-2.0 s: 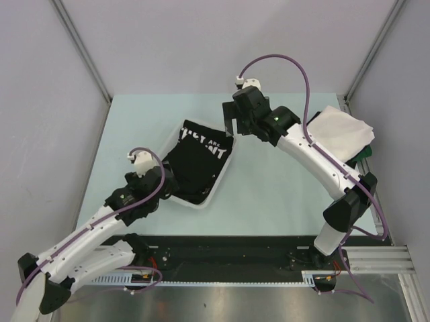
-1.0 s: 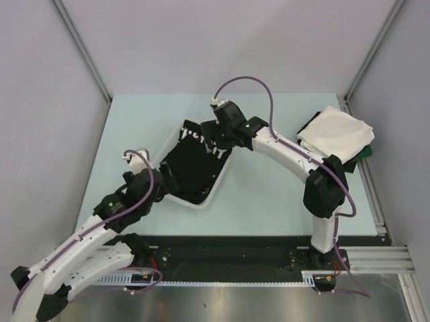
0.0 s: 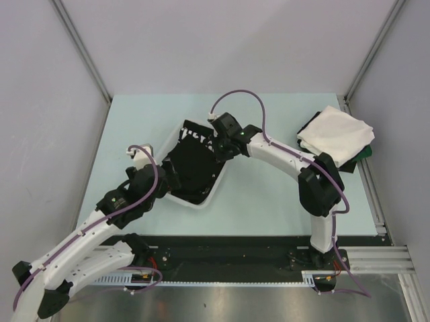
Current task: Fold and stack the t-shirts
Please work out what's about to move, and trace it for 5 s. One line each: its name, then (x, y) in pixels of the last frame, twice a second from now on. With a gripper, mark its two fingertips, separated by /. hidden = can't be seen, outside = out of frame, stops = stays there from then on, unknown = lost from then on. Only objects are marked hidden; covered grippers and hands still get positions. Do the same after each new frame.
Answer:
black t-shirt with white lettering: (198, 160) (206, 148) (253, 107) (280, 112) (223, 134) (227, 142) (232, 150) (232, 150) (232, 150) (232, 144) (249, 119)
robot's left gripper: (152, 179)/(176, 174) (153, 179)/(176, 174) (158, 178)/(181, 173) (165, 176)/(188, 172) (161, 179)/(184, 174) (160, 182)/(182, 176) (165, 179)/(188, 174) (172, 173)/(195, 169) (171, 172)/(194, 168) (169, 173)/(192, 168) (167, 174)/(190, 170)
robot's right gripper: (216, 161)/(217, 161) (210, 133)/(210, 133) (275, 74)/(275, 74) (285, 77)/(285, 77) (217, 98)/(217, 98) (209, 141)/(209, 141) (211, 140)/(221, 138) (230, 134)/(242, 134) (226, 145)/(230, 145) (232, 117)/(232, 117) (272, 81)/(272, 81)

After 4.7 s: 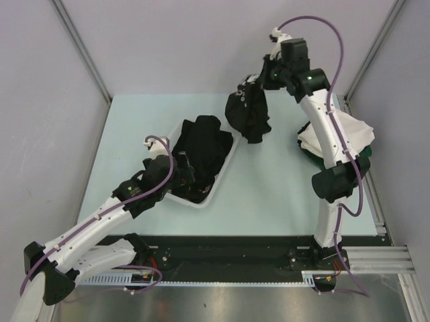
black t-shirt with white lettering: (249, 109) (249, 129) (271, 123) (265, 131) (259, 147) (266, 144) (264, 139) stops
white plastic basket: (198, 163) (198, 163) (198, 163) (198, 163) (198, 163) (198, 163) (198, 163) (196, 162) (193, 160) (163, 154) (140, 137)
heap of black t-shirts: (201, 156) (201, 156) (201, 156) (201, 156) (201, 156) (201, 156) (201, 156) (200, 155) (198, 153) (167, 145) (142, 127)
robot's left gripper: (169, 173)/(192, 169) (168, 175)/(191, 171) (172, 175)/(195, 171) (174, 175)/(196, 172) (179, 176)/(201, 174) (177, 171)/(200, 170) (176, 173)/(199, 171) (202, 178)/(222, 180) (219, 179)/(220, 179) (195, 166)/(196, 166) (168, 143)/(170, 142)
robot's right gripper: (257, 83)/(257, 83) (254, 92)/(254, 92) (272, 86)/(272, 86) (266, 81)/(266, 81) (269, 112)/(269, 112) (271, 115)/(271, 115) (268, 93)/(283, 91) (278, 89)/(297, 89) (287, 91)/(307, 92) (287, 92)/(307, 93) (290, 93)/(311, 93)

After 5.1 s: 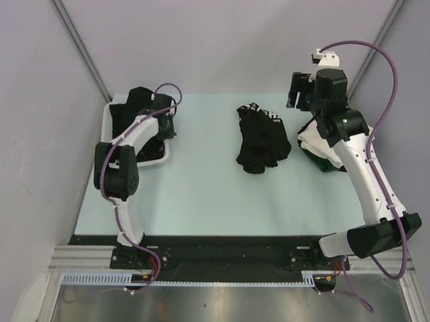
white plastic basket: (136, 134) (132, 120) (124, 112) (114, 115) (110, 116) (110, 118) (112, 120) stops
heap of black t-shirts: (138, 123) (135, 110) (129, 103) (121, 105) (118, 107) (119, 109) (121, 112) stops
robot's left gripper: (168, 139)/(169, 139) (168, 120)/(170, 120) (147, 120)/(149, 120) (146, 121)/(148, 121) (135, 127)/(140, 126) (132, 133)/(140, 131) (121, 107)/(135, 105) (149, 128)/(161, 127) (182, 145)/(194, 146) (182, 146)/(194, 147) (182, 149)/(194, 150)
robot's right gripper: (290, 93)/(312, 94) (293, 95)/(316, 95) (289, 97)/(312, 97) (289, 97)/(312, 96) (287, 98)/(309, 97) (282, 98)/(305, 98) (270, 122)/(289, 122) (264, 124)/(283, 125) (255, 126)/(269, 127) (256, 127)/(267, 127) (259, 135)/(264, 136)

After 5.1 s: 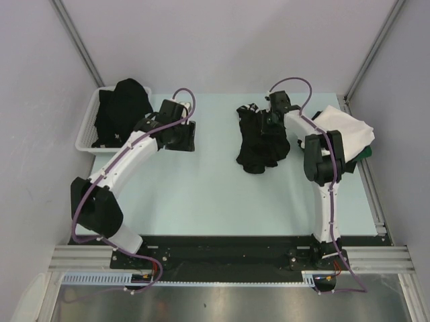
black t-shirt with white lettering: (263, 138) (253, 122) (232, 116) (246, 93) (270, 86) (241, 100) (250, 131) (252, 135) (253, 139) stops
robot's left gripper: (182, 148)/(194, 149) (183, 153)/(195, 153) (185, 153)/(197, 154) (182, 160)/(194, 160) (182, 161)/(194, 160) (184, 161)/(195, 160) (185, 159)/(196, 158) (200, 163)/(211, 164) (210, 192)/(221, 194) (210, 186)/(221, 189) (215, 183)/(218, 183)
robot's right gripper: (260, 136)/(262, 136) (246, 83)/(246, 83) (229, 63)/(229, 63) (258, 34)/(258, 34) (264, 24)/(264, 24) (257, 37)/(257, 37) (276, 92)/(276, 92) (280, 89)/(286, 89) (287, 87)/(297, 87) (293, 82)/(304, 82) (293, 83)/(304, 83)

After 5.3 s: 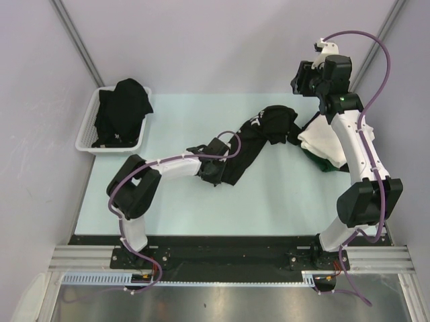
black t-shirt with white lettering: (254, 142) (243, 140) (223, 141) (202, 146) (194, 150) (193, 150) (196, 147) (202, 140) (229, 110) (235, 107) (234, 134)
robot's left gripper: (217, 183)/(217, 183) (185, 135)/(185, 135) (154, 114)/(154, 114) (133, 110)/(133, 110) (135, 113)/(135, 113) (135, 114)/(135, 114) (135, 116)/(135, 116) (133, 120)/(133, 120) (115, 103)/(115, 103) (110, 103)/(110, 103) (112, 111)/(112, 111)
robot's right gripper: (292, 83)/(304, 83) (289, 84)/(301, 84) (281, 96)/(292, 97) (259, 117)/(268, 120) (243, 130)/(251, 133) (244, 137)/(251, 140) (245, 142)/(246, 143) (258, 104)/(258, 104) (323, 35)/(323, 35) (329, 45)/(329, 45) (334, 78)/(334, 78)

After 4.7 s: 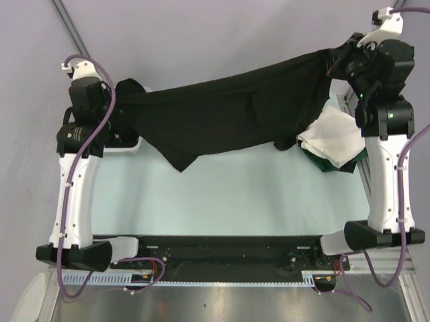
black t-shirt with white lettering: (232, 111) (236, 148) (238, 179) (235, 177) (235, 152) (236, 145) stops
robot's left gripper: (108, 104)/(108, 104) (105, 121)/(105, 121) (34, 161)/(34, 161) (127, 125)/(127, 125) (141, 116)/(141, 116) (153, 103)/(153, 103) (153, 107)/(154, 107) (137, 105)/(147, 103) (143, 139)/(154, 137) (160, 180)/(169, 177) (168, 190)/(175, 187)
robot's right gripper: (328, 51)/(328, 51) (352, 89)/(352, 89) (387, 110)/(387, 110) (315, 99)/(315, 99) (297, 99)/(297, 99) (290, 76)/(290, 76) (280, 87)/(285, 87) (280, 72)/(292, 72) (281, 86)/(298, 87) (275, 113)/(292, 115) (277, 114)/(294, 116)

